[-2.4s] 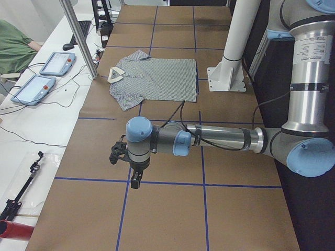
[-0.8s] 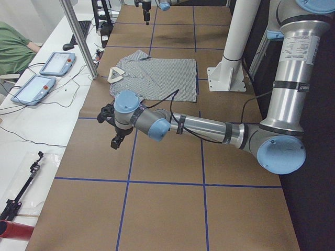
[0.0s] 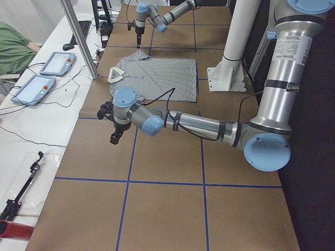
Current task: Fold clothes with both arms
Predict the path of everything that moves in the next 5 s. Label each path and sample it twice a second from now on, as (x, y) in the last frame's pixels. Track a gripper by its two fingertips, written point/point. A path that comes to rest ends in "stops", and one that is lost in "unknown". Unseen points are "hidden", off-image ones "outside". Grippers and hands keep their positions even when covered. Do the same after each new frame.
robot's left gripper: (117, 143)/(126, 129) (116, 141)/(125, 128) (116, 142)/(125, 128) (116, 142)/(125, 128) (116, 142)/(125, 128) (117, 143)/(126, 129) (117, 143)/(126, 129) (115, 139)/(124, 125) (117, 121)/(122, 108) (127, 109)/(128, 98) (127, 111)/(127, 100)
robot's right gripper: (139, 49)/(139, 44) (141, 53)/(140, 47) (141, 53)/(140, 48) (140, 53)/(140, 51) (139, 52)/(139, 52) (138, 55)/(138, 55) (135, 63)/(135, 63) (134, 65)/(134, 63) (138, 59)/(139, 53) (145, 45)/(145, 39) (146, 43)/(146, 38)

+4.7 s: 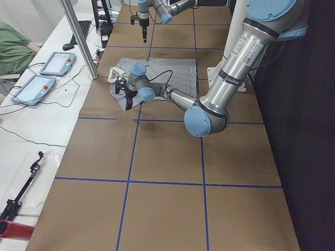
robot's left gripper: (127, 110)/(127, 99) (126, 112)/(126, 102) (125, 113)/(125, 104) (125, 111)/(125, 104) (123, 102)/(123, 102) (123, 86)/(123, 86) (128, 80)/(128, 80) (129, 79)/(128, 73) (138, 80)/(137, 70) (153, 84)/(154, 74) (156, 87)/(157, 76)
robot's right gripper: (146, 43)/(146, 38) (146, 43)/(146, 38) (146, 43)/(146, 38) (146, 43)/(146, 38) (146, 43)/(146, 38) (146, 43)/(146, 38) (146, 43)/(146, 38) (146, 43)/(146, 38) (155, 45)/(155, 40) (175, 51)/(177, 47) (188, 59)/(190, 53)

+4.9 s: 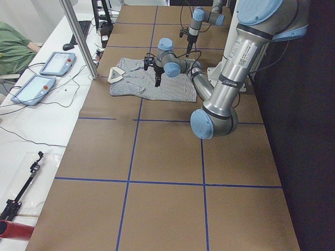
robot's left gripper: (156, 86)/(157, 76) (157, 86)/(157, 76) (157, 86)/(157, 75) (157, 86)/(157, 75) (157, 85)/(157, 75) (157, 86)/(157, 75) (160, 90)/(160, 80) (182, 98)/(179, 88) (197, 101)/(192, 92) (198, 104)/(193, 96) (196, 104)/(191, 96)
robot's right gripper: (187, 57)/(189, 52) (190, 62)/(191, 56) (193, 63)/(194, 57) (193, 63)/(194, 58) (194, 63)/(194, 59) (194, 61)/(194, 61) (194, 60)/(194, 60) stops

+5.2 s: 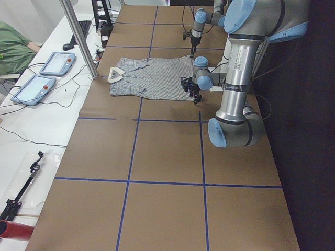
striped polo shirt: (154, 79) (154, 79) (155, 78) (157, 78) (162, 77) (166, 77) (162, 78) (157, 78) (152, 78) (149, 78) (149, 78)
robot's left gripper: (195, 104)/(191, 96) (195, 103)/(192, 97) (194, 99)/(194, 99) (196, 93)/(196, 93) (206, 81)/(206, 81) (210, 78)/(210, 77) (192, 77)/(192, 77) (171, 80)/(171, 80) (149, 82)/(149, 82) (138, 89)/(138, 89) (135, 93)/(135, 93)
robot's right gripper: (192, 58)/(192, 58) (191, 58)/(191, 58) (191, 58)/(191, 57) (193, 54)/(193, 54) (202, 48)/(202, 48) (202, 47)/(202, 47) (181, 49)/(181, 49) (161, 47)/(161, 47) (147, 48)/(147, 48) (138, 50)/(138, 50) (135, 54)/(135, 54)

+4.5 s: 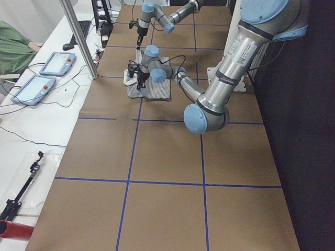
striped polo shirt: (149, 78) (149, 78) (148, 78) (148, 78) (148, 79) (148, 79) (148, 79) (148, 79) (149, 78) (150, 77) (161, 72)
robot's left gripper: (139, 89)/(139, 89) (135, 93)/(135, 92) (132, 93)/(132, 93) (131, 90)/(131, 89) (132, 93)/(131, 86) (134, 91)/(132, 81) (135, 88)/(133, 78) (135, 88)/(133, 78) (135, 88)/(133, 78) (135, 87)/(133, 76) (135, 84)/(134, 74)
robot's right gripper: (139, 50)/(139, 50) (135, 54)/(135, 53) (134, 54)/(134, 54) (134, 55)/(135, 55) (135, 56)/(137, 52) (147, 54)/(149, 49) (159, 58)/(161, 53) (165, 62)/(167, 57) (166, 61)/(166, 59) (167, 58)/(167, 58) (186, 52)/(186, 51)

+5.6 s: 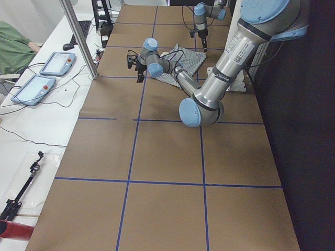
striped polo shirt: (177, 66) (177, 66) (177, 66) (177, 66) (177, 66) (177, 66) (175, 67) (171, 70) (167, 72) (161, 76) (156, 79)
robot's left gripper: (138, 83)/(137, 72) (161, 82)/(157, 72) (180, 86)/(174, 78) (181, 89)/(175, 81) (184, 90)/(178, 83) (183, 89)/(179, 85) (181, 87)/(181, 87) (174, 88)/(174, 87) (156, 89)/(156, 89) (135, 89)/(135, 89) (124, 85)/(124, 85)
robot's right gripper: (206, 52)/(205, 50) (195, 46)/(195, 43) (184, 41)/(185, 39) stops

